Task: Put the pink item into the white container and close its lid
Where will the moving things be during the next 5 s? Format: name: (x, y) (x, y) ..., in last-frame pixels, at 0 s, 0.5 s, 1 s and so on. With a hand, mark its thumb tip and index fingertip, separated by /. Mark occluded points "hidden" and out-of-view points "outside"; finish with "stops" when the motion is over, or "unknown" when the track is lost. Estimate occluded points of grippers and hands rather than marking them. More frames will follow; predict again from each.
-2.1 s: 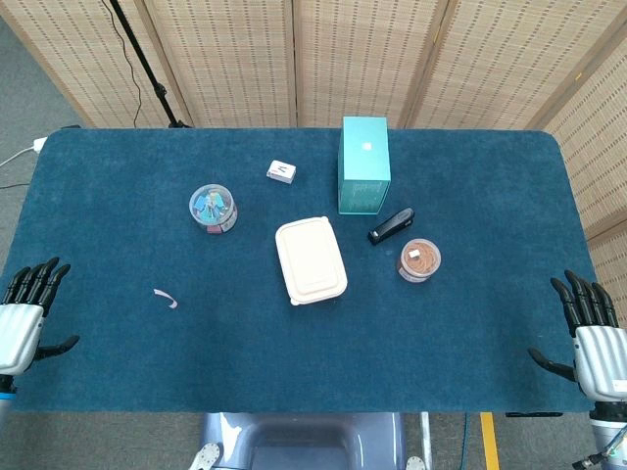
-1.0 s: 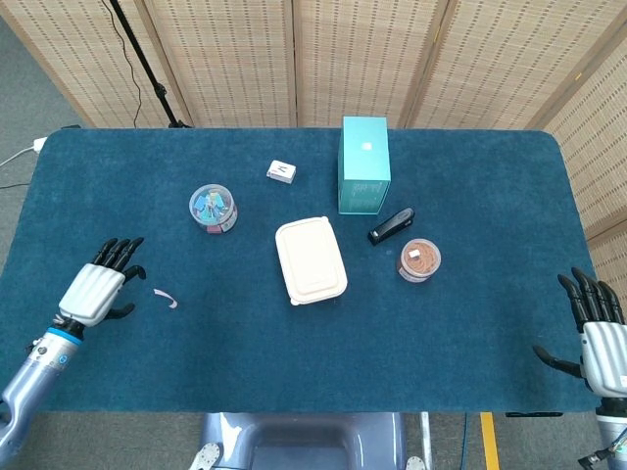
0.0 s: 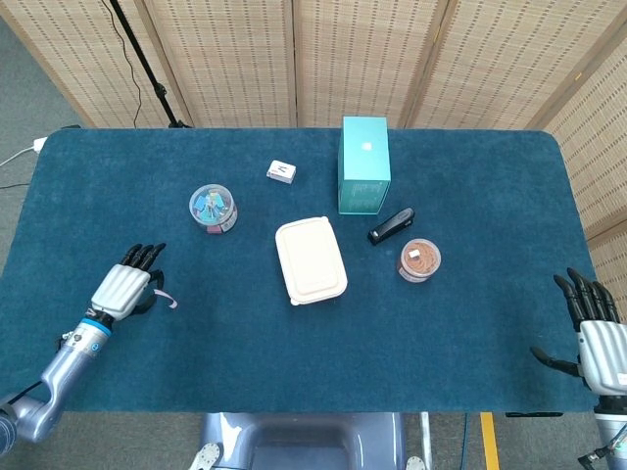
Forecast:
pink paper strip: (167, 298) (167, 298) (167, 298) (168, 293) (192, 272) (240, 257) (276, 259) hidden hidden hidden (298, 260)
left robot hand: (156, 296)/(160, 288) (159, 295)/(163, 289) (161, 295)/(165, 292) (164, 288)/(167, 285) (187, 267)/(190, 264) (235, 252)/(239, 249) (280, 254)/(285, 250) (299, 256)/(303, 252) (304, 258)/(328, 230) (309, 259)/(337, 216) (265, 257)/(285, 199)
right robot hand: (531, 349)/(555, 276) (531, 348)/(555, 276) (533, 348)/(558, 275) (531, 349)/(555, 276) (531, 341)/(555, 270) (535, 333)/(560, 262) (543, 329)/(570, 259) (548, 328)/(578, 258) (549, 328)/(580, 259) (550, 329)/(582, 259) (539, 328)/(561, 259)

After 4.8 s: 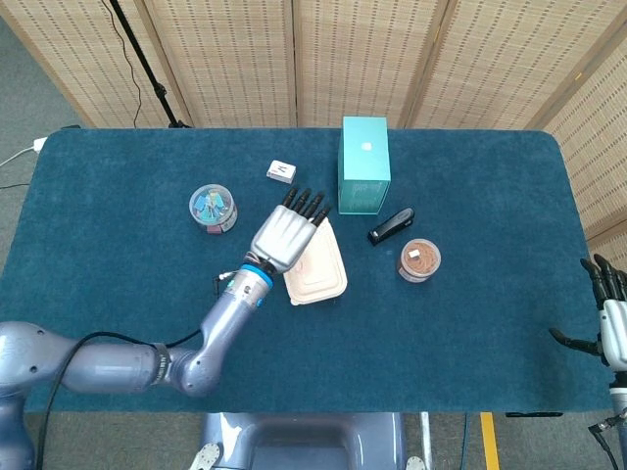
left robot hand: (308, 255)/(330, 206) (200, 260)/(217, 190) (120, 287)/(109, 210) (88, 302)/(65, 223) (80, 304)/(54, 224) (74, 302)/(46, 221) (72, 303)/(44, 222) stops
right robot hand: (550, 329)/(581, 259) (522, 327)/(530, 258) (467, 313)/(449, 264) (398, 315)/(363, 277) (345, 307)/(306, 269) (308, 297)/(268, 261) (306, 297)/(269, 266) (310, 296)/(277, 267) (323, 297)/(292, 265) (334, 294)/(304, 263) (338, 295)/(304, 259)

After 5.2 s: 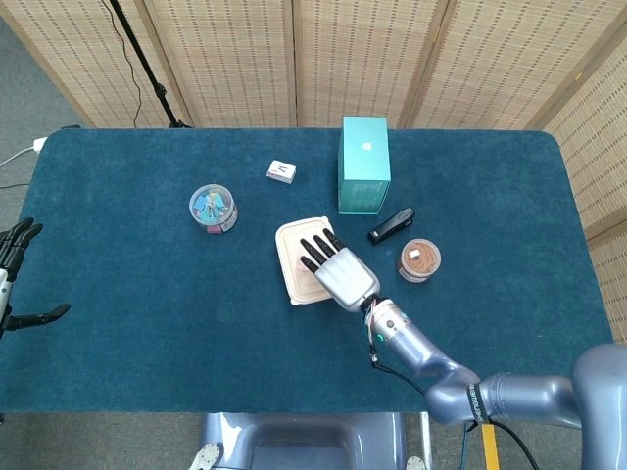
right robot hand: (337, 296)/(301, 258) (330, 304)/(285, 258) (325, 309)/(287, 263) (324, 308)/(291, 264) (327, 310)/(298, 268) (333, 312)/(303, 272) (339, 311)/(310, 273) (341, 309)/(312, 272) (338, 314)/(309, 276) (342, 310)/(313, 272) (337, 315)/(308, 279)

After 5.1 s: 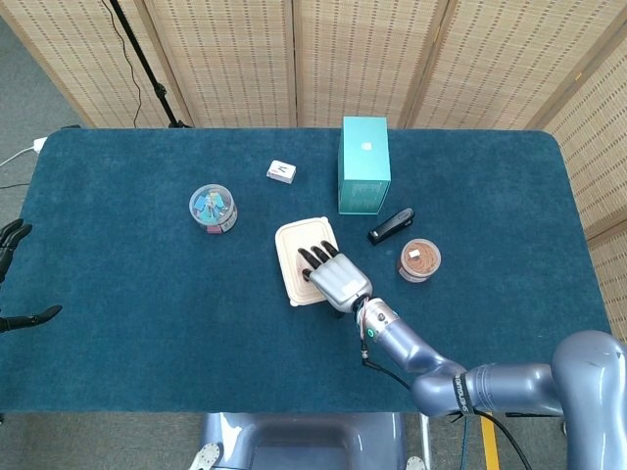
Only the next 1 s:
left robot hand: (62, 306)/(31, 226) (61, 309)/(30, 228) (61, 319)/(31, 239)
right robot hand: (336, 316)/(307, 280) (343, 311)/(312, 269) (369, 293)/(342, 235)

